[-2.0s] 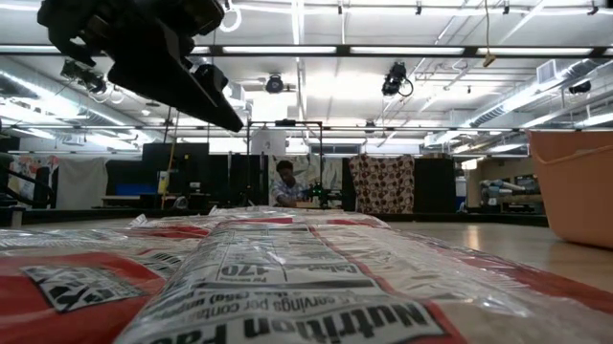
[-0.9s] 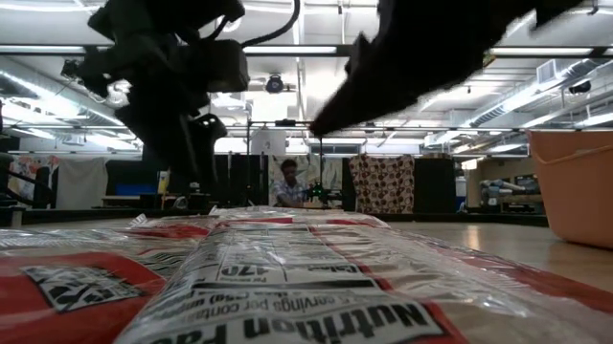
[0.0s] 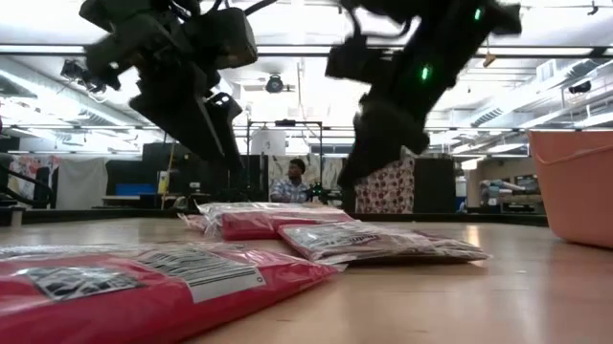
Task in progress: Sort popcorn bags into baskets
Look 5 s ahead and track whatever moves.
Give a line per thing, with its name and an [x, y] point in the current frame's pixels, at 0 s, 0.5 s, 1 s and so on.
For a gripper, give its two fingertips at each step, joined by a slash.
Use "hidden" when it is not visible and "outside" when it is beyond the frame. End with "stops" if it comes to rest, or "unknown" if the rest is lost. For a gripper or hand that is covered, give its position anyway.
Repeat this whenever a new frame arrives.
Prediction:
red popcorn bag: [380, 243] [380, 243] [380, 243] [347, 238] [334, 239] [321, 239] [312, 240] [319, 242] [326, 243] stops
red popcorn bag: [139, 289] [139, 289] [139, 289] [136, 289] [126, 288] [115, 287] [107, 287] stops
robot's left gripper: [239, 171]/[221, 166] [280, 194]/[255, 221] [294, 208]/[269, 241] [290, 210]/[263, 244] [268, 216]/[241, 244] [259, 220]/[232, 246] [264, 212]/[244, 234] [260, 221]/[242, 240] stops
robot's right gripper: [340, 187]/[342, 180] [387, 189]/[391, 193] [406, 226]/[410, 223] [351, 241]/[356, 239] [354, 236]/[361, 234] [342, 229]/[349, 230] [338, 213]/[344, 215] [357, 148]/[344, 148] [343, 204]/[322, 183] [364, 283]/[333, 241] [351, 263]/[336, 238]

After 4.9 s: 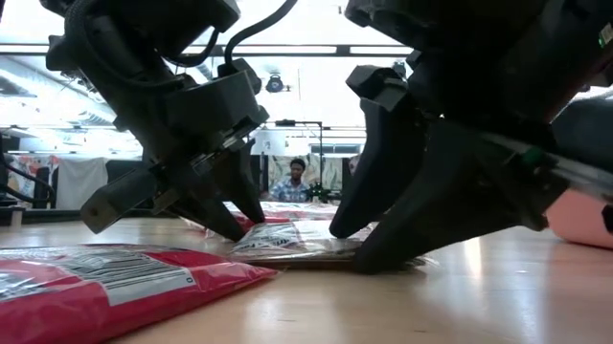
red popcorn bag: [328, 244] [321, 223] [305, 148] [292, 140] [301, 140] [309, 97] [318, 74] [353, 60] [484, 32] [593, 33] [607, 129]
robot's left gripper: [259, 225]/[243, 243] [257, 186]/[242, 202] [252, 165]/[232, 183] [259, 171]/[246, 182] [269, 167]/[268, 169] [278, 110]/[277, 110] [290, 97]/[289, 97] [286, 79]/[279, 75] [192, 90]/[126, 58] [144, 137]/[50, 103] [159, 139]/[70, 105]
robot's right gripper: [354, 267]/[336, 236] [340, 217]/[339, 215] [326, 71]/[326, 72] [305, 48]/[305, 49] [334, 38]/[335, 43] [377, 56]/[374, 67] [334, 31]/[336, 41] [361, 14]/[361, 18] outside outside outside

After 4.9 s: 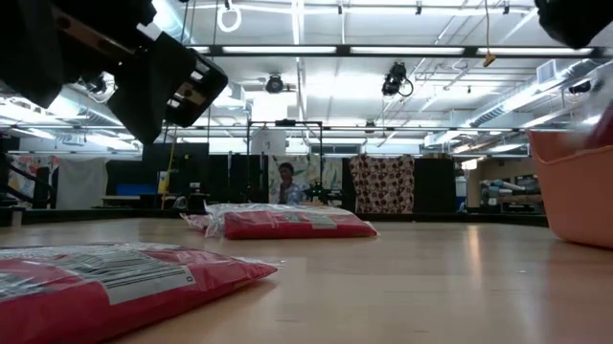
red popcorn bag: [107, 287] [107, 287] [107, 289] [182, 263] [257, 237] [265, 238] [273, 238] [286, 225] [307, 194] [358, 139] [526, 38]
red popcorn bag: [289, 221] [289, 221] [289, 221] [296, 218] [303, 216] [309, 217] [314, 217] [320, 218] [329, 222] [337, 225] [337, 225]
robot's left gripper: [154, 139]/[63, 105] [163, 147]/[74, 114] [155, 249]/[66, 241] [288, 221]/[272, 239] [294, 184]/[283, 191] [210, 230]/[182, 233] [219, 242]/[193, 247] [226, 241]/[200, 245] [220, 229]/[193, 232] [223, 167]/[200, 164] [225, 168]/[202, 164]
robot's right gripper: outside outside [544, 44]/[554, 61] [470, 6]/[472, 29] outside/[386, 15] [312, 106]/[308, 108] [283, 225]/[278, 207] [287, 246]/[278, 219] [286, 236]/[285, 235] [341, 91]/[341, 91] outside

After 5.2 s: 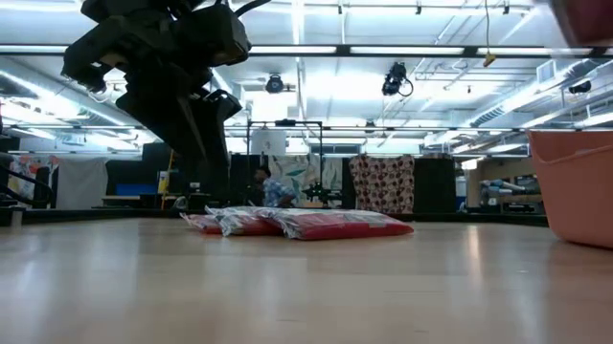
red popcorn bag: [337, 225] [337, 225] [337, 225] [337, 225] [338, 225] [339, 223] [336, 215] [333, 207] [329, 193] [336, 182] [335, 180]
robot's left gripper: [225, 168]/[203, 164] [237, 160]/[216, 155] [238, 159]/[217, 154] [250, 156]/[230, 154] [277, 191]/[260, 207] [279, 211]/[260, 234] [276, 220]/[272, 226] [274, 189]/[273, 190] [277, 159]/[277, 159] [286, 147]/[286, 147] [277, 152]/[275, 154]
robot's right gripper: outside outside outside outside [486, 81]/[483, 95] [405, 68]/[402, 80] [353, 125]/[352, 125] [340, 152]/[339, 145] [321, 171]/[324, 153] [319, 164]/[326, 147] [327, 166]/[328, 165]

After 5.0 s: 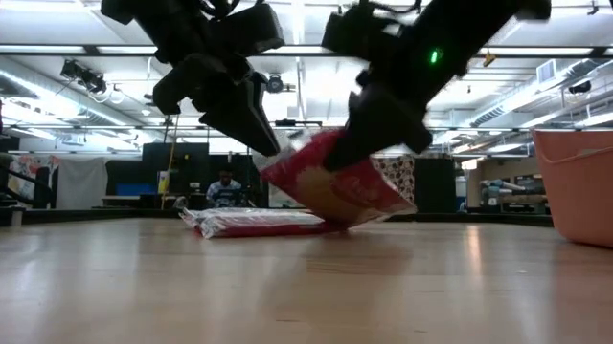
red popcorn bag: [335, 180] [452, 69] [589, 5] hidden hidden hidden hidden hidden hidden hidden hidden
red popcorn bag: [272, 223] [268, 224] [268, 224] [268, 224] [268, 224] [268, 224] [268, 224] [270, 224] [277, 225] [281, 218] [294, 213]
robot's left gripper: [277, 152]/[275, 154] [262, 146]/[253, 150] [243, 151]/[232, 155] [240, 152]/[228, 156] [240, 152]/[228, 155] [245, 174]/[232, 180] [224, 202]/[212, 212] [201, 219]/[191, 233] [200, 228]/[196, 239] [198, 214]/[198, 214] [237, 162]/[237, 162]
robot's right gripper: [327, 166]/[328, 165] [413, 10]/[413, 17] outside outside outside [584, 21]/[585, 42] [447, 5]/[449, 16] [334, 83]/[338, 89] [293, 131]/[297, 127] [287, 134]/[290, 129] [292, 144]/[297, 135]

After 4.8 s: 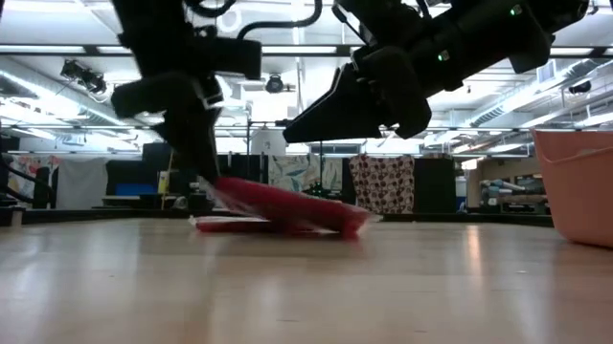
red popcorn bag: [289, 207] [302, 222] [306, 227] [306, 227] [311, 228] [323, 229] [335, 230] [337, 233] [339, 236] stops
red popcorn bag: [251, 224] [251, 224] [251, 224] [251, 224] [252, 224] [254, 224] [257, 225] [266, 202] [275, 179] [288, 158] [313, 146]
robot's left gripper: [216, 181]/[216, 181] [255, 137]/[255, 137] [222, 164]/[217, 171] [222, 201]/[219, 205] [232, 202]/[234, 198] [217, 232]/[220, 224] [219, 226]/[219, 226] [223, 190]/[223, 190] [234, 163]/[234, 163] [245, 129]/[245, 129] [247, 124]/[244, 127]
robot's right gripper: [285, 137]/[289, 130] [301, 155]/[306, 145] [343, 199]/[347, 185] [334, 207]/[339, 197] [328, 202]/[333, 194] [322, 196]/[328, 188] [331, 204]/[336, 194] [295, 156]/[302, 152] [287, 145]/[297, 144] [292, 146]/[296, 149] [314, 159]/[314, 160]

